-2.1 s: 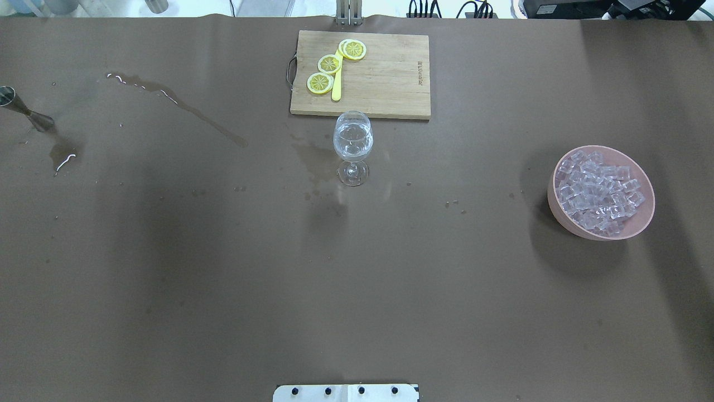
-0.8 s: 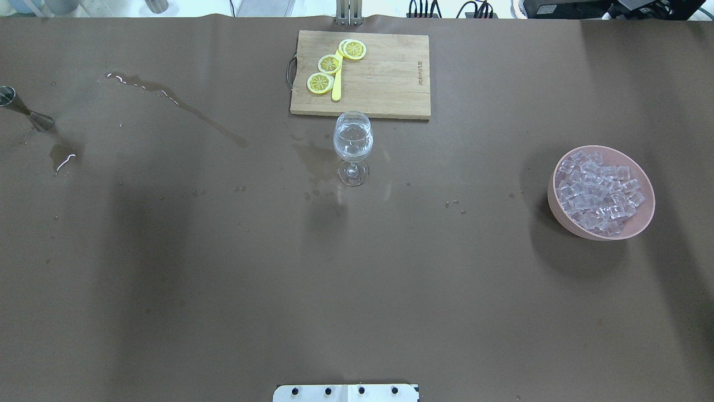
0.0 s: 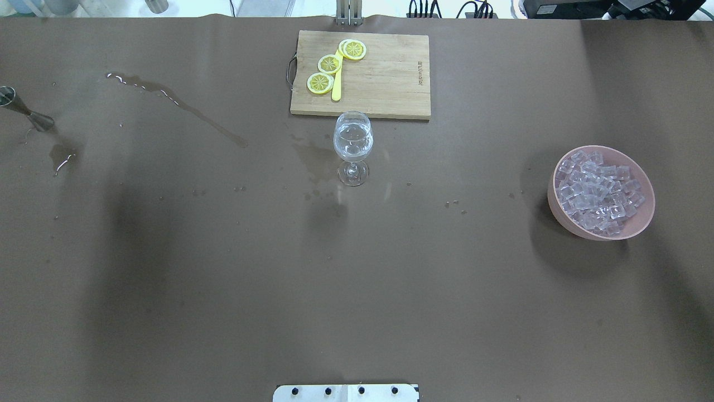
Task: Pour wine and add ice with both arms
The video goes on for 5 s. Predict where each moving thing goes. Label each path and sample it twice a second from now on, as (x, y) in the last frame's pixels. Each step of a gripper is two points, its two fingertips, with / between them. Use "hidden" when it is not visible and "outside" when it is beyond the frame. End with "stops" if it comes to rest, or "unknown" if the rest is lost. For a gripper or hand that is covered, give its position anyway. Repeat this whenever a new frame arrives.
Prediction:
robot's left gripper: outside outside/(13, 79) outside/(25, 91) outside/(28, 99) outside/(40, 104) outside/(38, 109) outside/(35, 115) (6, 111)/(47, 118) (13, 110)/(53, 117) stops
robot's right gripper: outside (705, 147)/outside (654, 147)/(703, 150) (630, 147)/(677, 149) (610, 154)/(655, 155) (597, 158)/(643, 160) (589, 159)/(634, 160) (584, 163)/(627, 164) (583, 170)/(625, 171) (580, 176)/(622, 177) (579, 177)/(618, 179)

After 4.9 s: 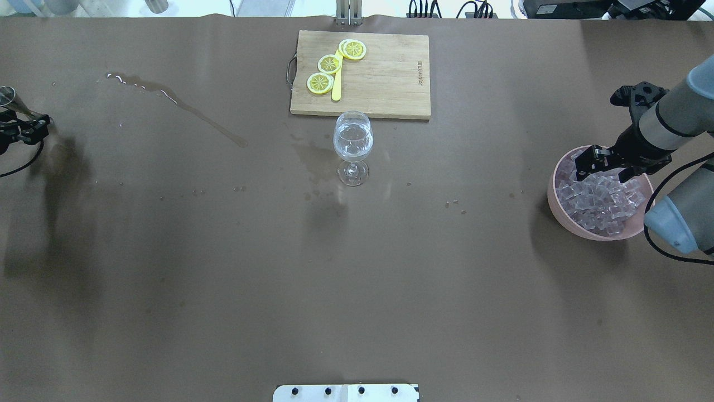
steel jigger: (26, 111) (26, 111) (26, 111) (26, 111) (26, 111) (26, 111) (26, 111) (26, 111) (26, 109) (29, 98) (33, 71)
clear ice cube: (592, 181) (592, 181) (592, 181) (592, 181) (592, 181) (589, 180) (594, 173) (602, 166) (605, 162) (605, 157) (602, 155)
robot's left gripper: (16, 113)/(49, 119) (20, 112)/(47, 117) (19, 114)/(44, 118) (21, 113)/(43, 117) (22, 112)/(42, 115) (22, 111)/(39, 114) (22, 109)/(38, 112) (24, 109)/(37, 111) (26, 108)/(35, 110) (30, 98)/(40, 99) (35, 73)/(45, 74)
robot's right gripper: (579, 177)/(619, 178) (579, 178)/(611, 178) (581, 178)/(608, 179) (583, 179)/(600, 180) (586, 179)/(597, 180) (584, 178)/(595, 178) (589, 170)/(601, 171) (595, 162)/(608, 163) (599, 157)/(611, 158) (598, 153)/(610, 154) (598, 151)/(610, 152)

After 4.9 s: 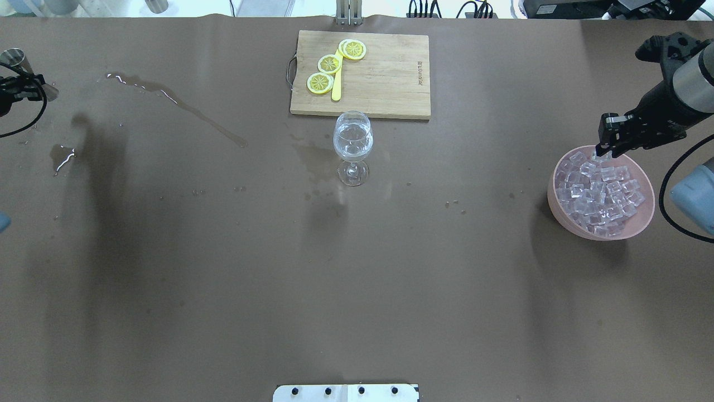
steel jigger: (31, 76) (41, 47) (59, 24) (114, 23) (175, 40) (232, 64) (284, 85) (298, 85) (312, 86) (316, 88) (312, 92)
clear ice cube: (604, 156) (596, 149) (585, 146) (582, 145) (576, 144) (569, 143) (562, 142) (559, 146) (556, 149) stops
robot's left gripper: (33, 77)/(43, 78) (45, 53)/(56, 54) (54, 21)/(67, 23) (110, 9)/(123, 12) (193, 47)/(205, 52) (248, 82)/(259, 88) (271, 92)/(283, 98) (282, 92)/(293, 98) (301, 90)/(311, 97) (314, 88)/(323, 95) (305, 91)/(314, 98)
robot's right gripper: (598, 152)/(610, 153) (592, 144)/(604, 145) (580, 140)/(593, 141) (578, 141)/(591, 142) (578, 140)/(590, 142) (567, 135)/(580, 137) (559, 138)/(572, 139) (558, 139)/(571, 140) (553, 145)/(566, 146) stops

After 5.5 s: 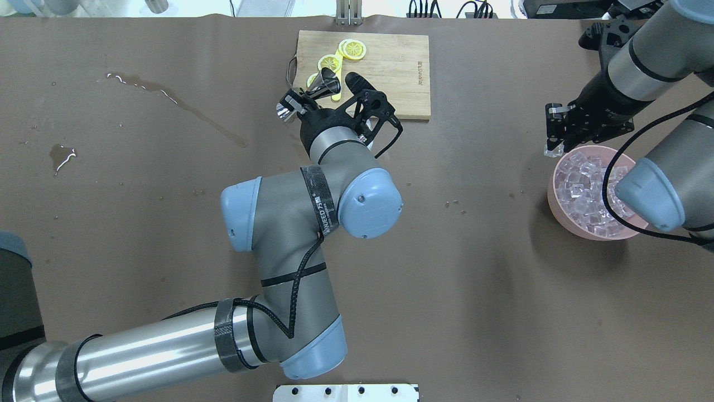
steel jigger: (309, 96) (311, 97) (314, 101) (313, 110) (311, 115) (309, 114) (314, 112) (318, 106) (314, 99) (267, 84) (168, 65)
clear ice cube: (553, 151) (553, 151) (553, 151) (553, 151) (553, 151) (553, 151) (553, 151) (548, 151) (535, 152) (511, 148) (481, 126)
robot's left gripper: (300, 94)/(308, 101) (299, 91)/(307, 99) (304, 98)/(312, 105) (308, 109)/(315, 117) (301, 112)/(308, 119) (298, 111)/(304, 119) (301, 109)/(307, 117) (313, 105)/(320, 113) (314, 104)/(324, 112) (265, 86)/(277, 92) (154, 59)/(167, 62)
robot's right gripper: (549, 146)/(563, 148) (549, 146)/(562, 147) (549, 146)/(562, 147) (549, 146)/(562, 147) (549, 146)/(562, 147) (549, 146)/(562, 147) (549, 146)/(562, 147) (546, 145)/(560, 147) (535, 146)/(548, 148) (508, 143)/(522, 146) (481, 125)/(494, 127)

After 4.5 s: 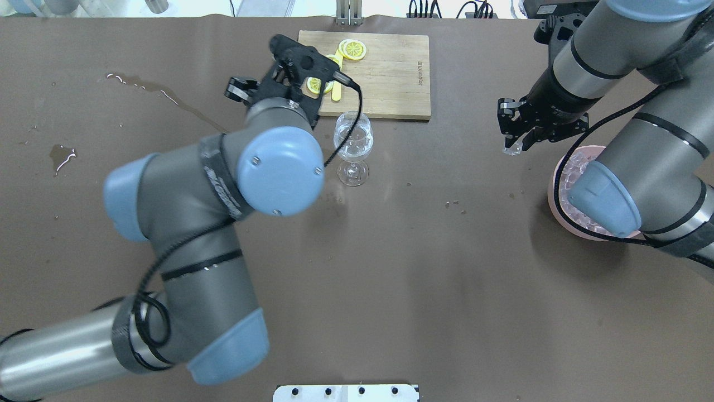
steel jigger: (270, 85) (171, 66) (99, 76) (54, 98) (41, 94) (26, 92) (10, 101) (3, 104) (25, 114) (37, 127) (41, 132)
clear ice cube: (512, 148) (482, 127) (445, 108) (407, 95) (381, 101) (361, 108) (357, 114) (353, 117) (352, 122) (352, 133) (353, 136)
robot's left gripper: (267, 87)/(279, 93) (156, 59)/(170, 62) (87, 76)/(100, 78) (57, 105)/(68, 106) (51, 98)/(61, 99) (25, 94)/(36, 95) (6, 103)/(17, 104) outside/(5, 99) (24, 113)/(34, 114) (37, 127)/(47, 128) (37, 132)/(47, 133)
robot's right gripper: (509, 144)/(522, 146) (482, 126)/(495, 128) (437, 97)/(451, 100) (402, 90)/(416, 94) (377, 98)/(391, 102) (356, 103)/(369, 107) (351, 112)/(364, 115) (349, 115)/(362, 118) (348, 114)/(361, 117) (334, 105)/(374, 116) (357, 78)/(405, 90)

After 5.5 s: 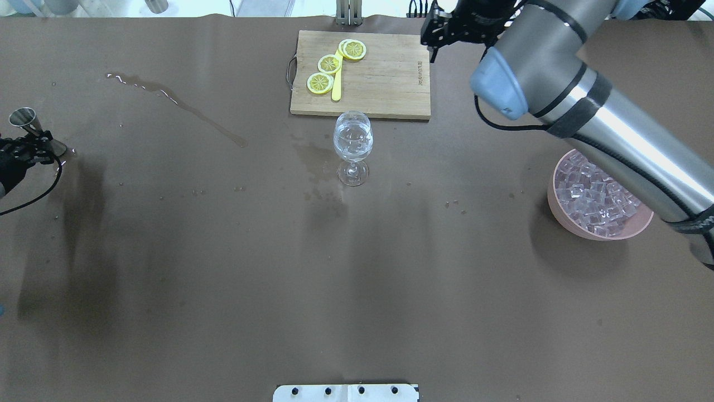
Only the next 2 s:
robot's left gripper: (39, 133)/(49, 134) (34, 133)/(54, 135) (20, 137)/(54, 140) outside/(30, 159) outside/(12, 190)
robot's right gripper: (432, 61)/(480, 68) (539, 53)/(586, 52) (640, 75)/(684, 69) outside outside

